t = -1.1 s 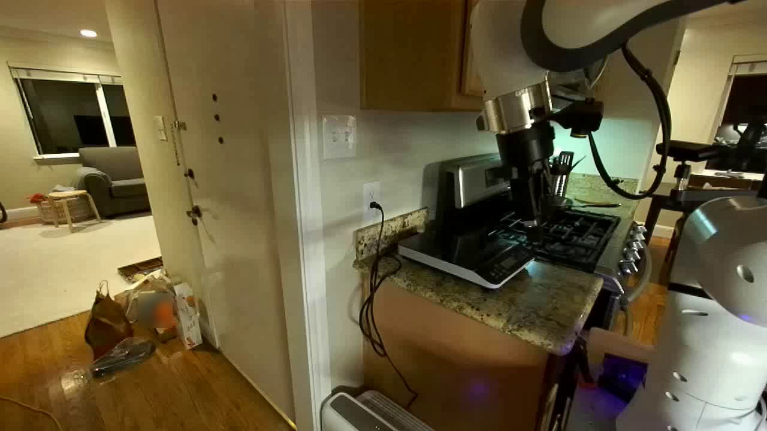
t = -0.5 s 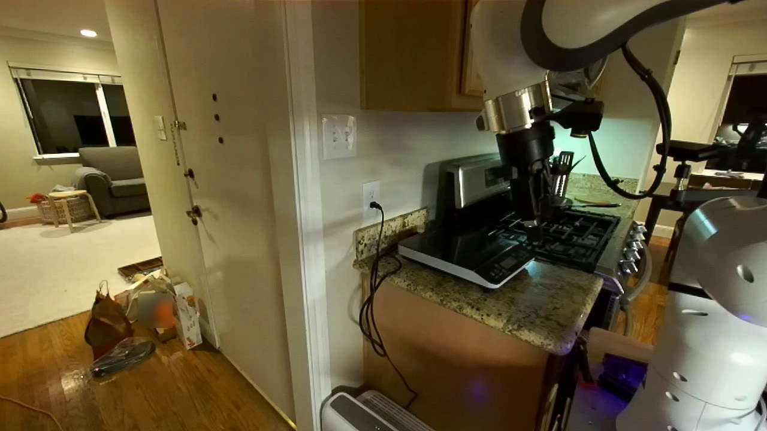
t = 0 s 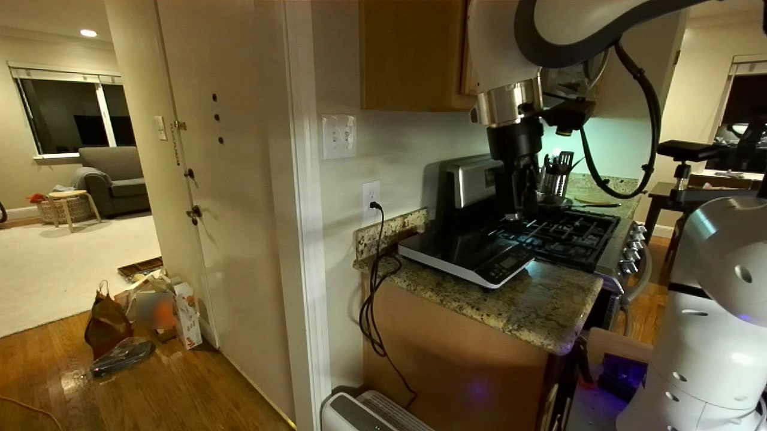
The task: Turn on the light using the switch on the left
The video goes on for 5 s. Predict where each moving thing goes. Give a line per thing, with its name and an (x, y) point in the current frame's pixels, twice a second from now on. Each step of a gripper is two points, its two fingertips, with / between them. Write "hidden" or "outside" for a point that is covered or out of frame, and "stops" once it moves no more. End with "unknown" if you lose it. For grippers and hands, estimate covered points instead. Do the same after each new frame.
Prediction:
gripper: (530, 211)/(517, 230) (481, 191)/(452, 201) (435, 178)/(401, 177) (433, 177)/(398, 175) (423, 161)/(389, 152) (409, 159)/(376, 144) (402, 155)/(371, 136) (387, 166)/(364, 141) (387, 165)/(369, 138) (384, 167)/(366, 140) (369, 164)/(352, 136)

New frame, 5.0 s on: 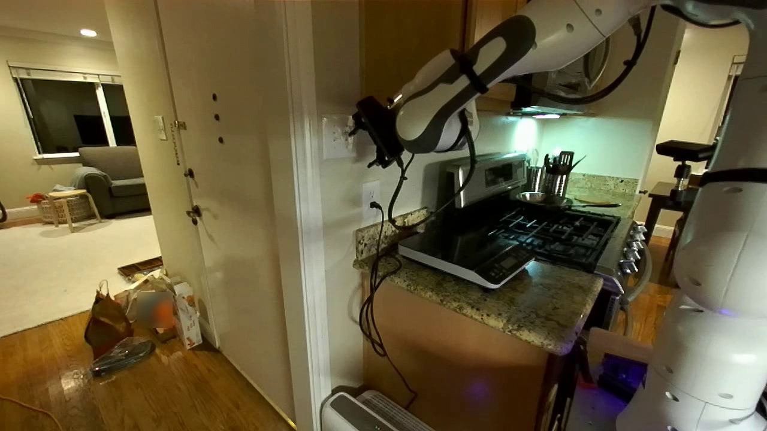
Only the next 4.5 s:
gripper: (369, 164)/(352, 136) (351, 155)/(335, 127) (347, 154)/(333, 128) (339, 144)/(332, 131) (334, 144)/(333, 142) (332, 141)/(331, 139) (319, 124)/(317, 121) (330, 156)/(317, 141) (371, 168)/(340, 152) (396, 191)/(359, 187)

